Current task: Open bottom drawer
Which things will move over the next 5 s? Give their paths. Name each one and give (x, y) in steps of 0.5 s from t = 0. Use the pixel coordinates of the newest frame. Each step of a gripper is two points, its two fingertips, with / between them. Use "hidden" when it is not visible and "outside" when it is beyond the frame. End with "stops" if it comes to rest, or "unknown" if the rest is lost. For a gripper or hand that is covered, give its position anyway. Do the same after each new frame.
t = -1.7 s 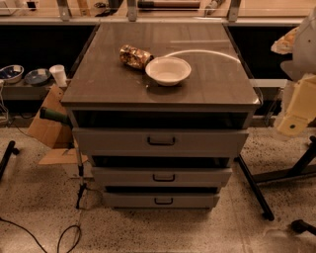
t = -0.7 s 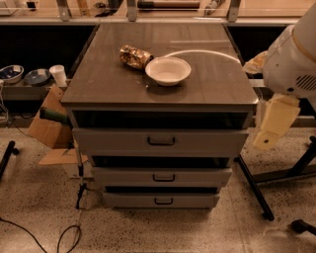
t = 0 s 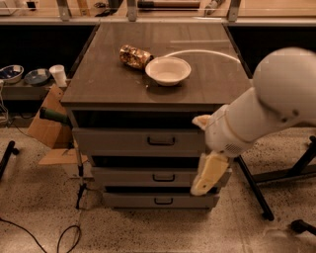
robot gripper with yellow fingers: (193, 121)/(196, 193) (171, 161)/(178, 229) (159, 179)/(165, 245) (155, 185)/(159, 249) (150, 181)/(152, 244) (140, 177)/(139, 234) (133, 180)/(130, 231) (128, 185)/(125, 232) (126, 192)/(120, 235) (124, 202)/(117, 242) (126, 210)/(116, 249)

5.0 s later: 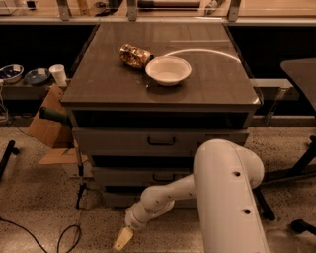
robot gripper with yellow fingers: (126, 210)/(116, 249) (132, 211)/(115, 247) (137, 209)/(115, 242) (143, 206)/(116, 235) (150, 203)/(117, 228) (152, 198)/(121, 216) (144, 197)/(129, 207) (138, 196)/(133, 199) (136, 193)/(132, 195) (134, 190)/(130, 193) (132, 189)/(129, 191)

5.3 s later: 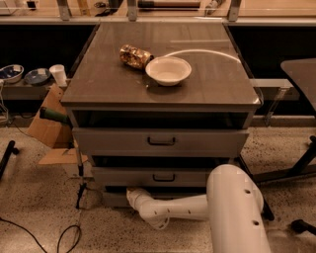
grey drawer with black handle: (161, 199) (161, 199) (161, 199) (161, 200) (161, 200) (161, 200) (161, 201) (161, 202) (161, 204) (161, 206) (161, 207)
robot gripper with yellow fingers: (130, 188)/(127, 190) (128, 189)/(125, 191) (126, 190)/(123, 192) (126, 190)/(123, 192) (125, 190)/(122, 192) (126, 190)/(124, 192) (124, 190)/(121, 193) (120, 192)/(118, 195) (118, 195)/(116, 198) (117, 199)/(114, 201) (115, 201)/(113, 204)

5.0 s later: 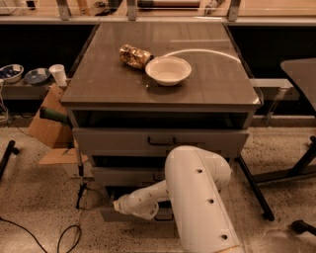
grey drawer with black handle: (161, 207) (161, 207) (161, 207) (161, 207) (161, 207) (161, 207) (161, 207) (161, 207) (161, 209) (161, 211) (161, 213)
robot gripper with yellow fingers: (115, 201)/(113, 204) (114, 201)/(112, 204) (115, 201)/(113, 204) (115, 199)/(113, 202) (115, 198)/(113, 201) (114, 199)/(112, 202) (113, 200)/(111, 203) (112, 201)/(110, 205) (113, 204)/(111, 207) (113, 208)/(111, 211) (114, 213)/(113, 217)

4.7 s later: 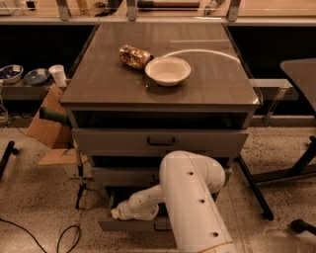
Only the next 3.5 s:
grey drawer with black handle: (161, 211) (161, 214) (161, 217) stops
robot gripper with yellow fingers: (113, 210)/(112, 213) (115, 215)/(114, 218) (117, 220)/(116, 224) (118, 216)/(117, 220) (120, 205)/(119, 208) (124, 194)/(122, 198) (127, 192)/(126, 195) (131, 195)/(129, 198)

